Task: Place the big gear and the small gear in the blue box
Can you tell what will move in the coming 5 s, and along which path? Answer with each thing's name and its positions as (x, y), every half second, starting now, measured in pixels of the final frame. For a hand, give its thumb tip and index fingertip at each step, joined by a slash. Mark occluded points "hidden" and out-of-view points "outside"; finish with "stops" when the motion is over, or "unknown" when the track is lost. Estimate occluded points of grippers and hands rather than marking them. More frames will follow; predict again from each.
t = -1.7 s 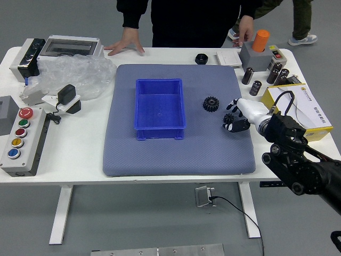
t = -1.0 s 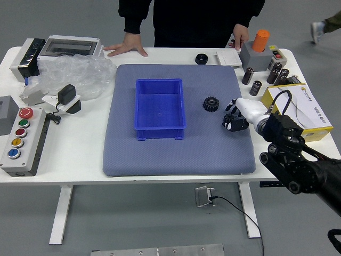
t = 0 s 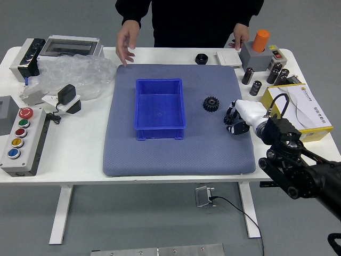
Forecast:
white and black robot hand: (227, 128)/(226, 115) (227, 127)/(226, 114) (226, 127)/(226, 113) (225, 126)/(226, 112) (223, 124)/(227, 110) (222, 122)/(227, 110) (221, 121)/(228, 110) (222, 122)/(228, 111) (223, 124)/(228, 113) (227, 125)/(228, 114) (228, 126)/(227, 114)
human hand on the left: (133, 48)/(126, 66) (137, 68)/(132, 84) (138, 65)/(134, 74) (132, 45)/(119, 46) (130, 53)/(104, 50) (134, 57)/(103, 51) stops

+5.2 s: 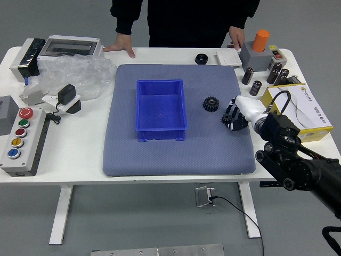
white and black robot hand: (228, 126)/(226, 114) (228, 123)/(225, 113) (228, 123)/(225, 113) (228, 123)/(225, 113) (220, 108)/(228, 101) (224, 103)/(239, 82) (216, 108)/(234, 85) (229, 118)/(229, 86) (231, 121)/(227, 92) (229, 124)/(226, 103) (226, 123)/(225, 109)
human hand on the left: (134, 57)/(103, 51) (134, 57)/(103, 51) (134, 57)/(103, 51) (134, 57)/(103, 51) (134, 57)/(103, 51) (134, 57)/(103, 51) (134, 57)/(103, 51) (134, 57)/(103, 51) (134, 57)/(103, 51) (131, 57)/(103, 50) (117, 55)/(103, 49)

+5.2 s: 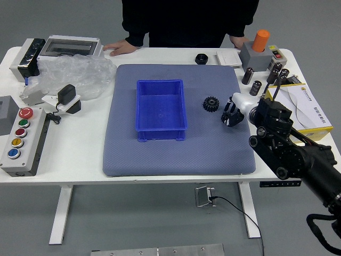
small black gear: (226, 117) (226, 117) (226, 118) (226, 118) (226, 114) (222, 97) (197, 86) (176, 91) (164, 102) (153, 103) (150, 98)
white and black robot hand: (225, 122)/(224, 111) (223, 123)/(224, 113) (221, 122)/(225, 114) (223, 121)/(226, 113) (223, 117)/(226, 109) (220, 101)/(222, 92) (194, 91)/(195, 80) (174, 97)/(175, 86) (167, 105)/(168, 86) (171, 103)/(173, 73) (190, 101)/(194, 75)
human hand on the left: (111, 55)/(103, 49) (111, 55)/(103, 49) (111, 55)/(103, 49) (111, 55)/(103, 49) (111, 55)/(103, 49) (111, 55)/(103, 49) (113, 55)/(103, 49) (122, 52)/(105, 49) (129, 47)/(106, 50) (127, 41)/(106, 50) (125, 37)/(106, 50)
human hand on the right: (236, 47)/(246, 50) (236, 49)/(245, 51) (236, 49)/(245, 51) (236, 49)/(245, 51) (236, 49)/(245, 51) (236, 48)/(245, 50) (237, 47)/(246, 49) (237, 46)/(246, 49) (235, 46)/(245, 49) (223, 45)/(235, 49) (208, 49)/(224, 50)

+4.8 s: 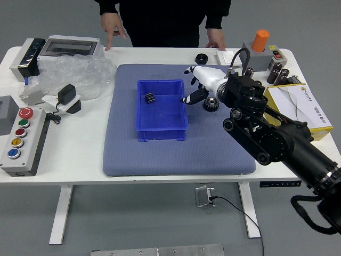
white and black robot hand: (181, 100)/(185, 73) (201, 103)/(204, 78) (209, 106)/(210, 83) (208, 108)/(210, 87) (209, 108)/(212, 89) (210, 109)/(213, 92) (212, 111)/(214, 95) (214, 111)/(217, 98) (216, 108)/(219, 95) (229, 106)/(232, 91) (232, 107)/(236, 90)
human hand on the left: (125, 37)/(106, 50) (126, 38)/(106, 50) (127, 39)/(106, 50) (129, 40)/(109, 51) (137, 41)/(119, 54) (129, 41)/(110, 52) (125, 41)/(105, 51) (124, 41)/(104, 51) (124, 42)/(104, 51) (164, 44)/(154, 58) (179, 43)/(176, 59)

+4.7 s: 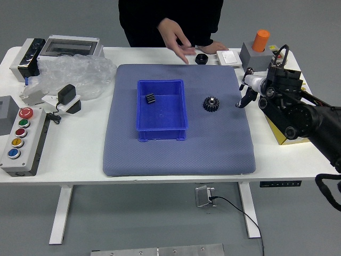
big black gear: (211, 104) (214, 108) (217, 112) (220, 116) (223, 121) (223, 121) (223, 121) (223, 121) (223, 121) (222, 121) (222, 118)
white and black robot hand: (237, 106)/(240, 90) (229, 108)/(233, 91) (221, 110)/(226, 91) (214, 112)/(219, 92) (206, 114)/(212, 93) (210, 123)/(215, 99) (216, 127)/(219, 105) (216, 129)/(220, 114) (217, 128)/(220, 114) (218, 126)/(220, 113) (218, 123)/(220, 110)
human hand on the left: (190, 46)/(188, 63) (171, 42)/(168, 56) (153, 38)/(149, 49) (134, 33)/(129, 41) (115, 29)/(110, 34) (111, 28)/(104, 33) (107, 25)/(99, 30) (106, 18)/(97, 23) (103, 24)/(94, 29) (106, 31)/(96, 37) (110, 29)/(102, 36)
human hand on the right: (209, 53)/(228, 50) (209, 53)/(228, 50) (209, 53)/(228, 50) (209, 53)/(228, 50) (209, 53)/(228, 50) (209, 53)/(228, 50) (209, 53)/(228, 50) (210, 49)/(226, 50) (210, 47)/(223, 49) (207, 46)/(221, 49) (207, 46)/(221, 49)

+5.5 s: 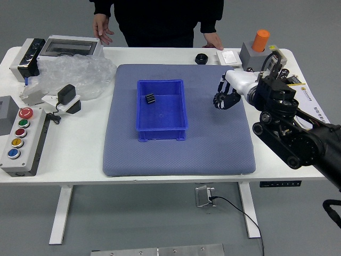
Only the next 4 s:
big black gear: (221, 100) (189, 91) (161, 103) (163, 120) (166, 122) stops
white and black robot hand: (218, 106)/(219, 91) (186, 97)/(185, 81) (157, 106)/(157, 89) (150, 106)/(156, 81) (166, 85)/(180, 55) (209, 60)/(216, 34) (256, 36)/(248, 21) (290, 18)/(266, 22) (312, 22)/(283, 25)
human hand on the left: (113, 33)/(108, 44) (118, 44)/(107, 48) (117, 45)/(104, 50) stops
human hand on the right: (204, 46)/(221, 50) (204, 47)/(222, 50) (203, 47)/(223, 50) (204, 47)/(224, 50) (204, 47)/(224, 50) (204, 48)/(225, 50) (205, 48)/(225, 51) (206, 49)/(226, 51) (208, 50)/(228, 52)

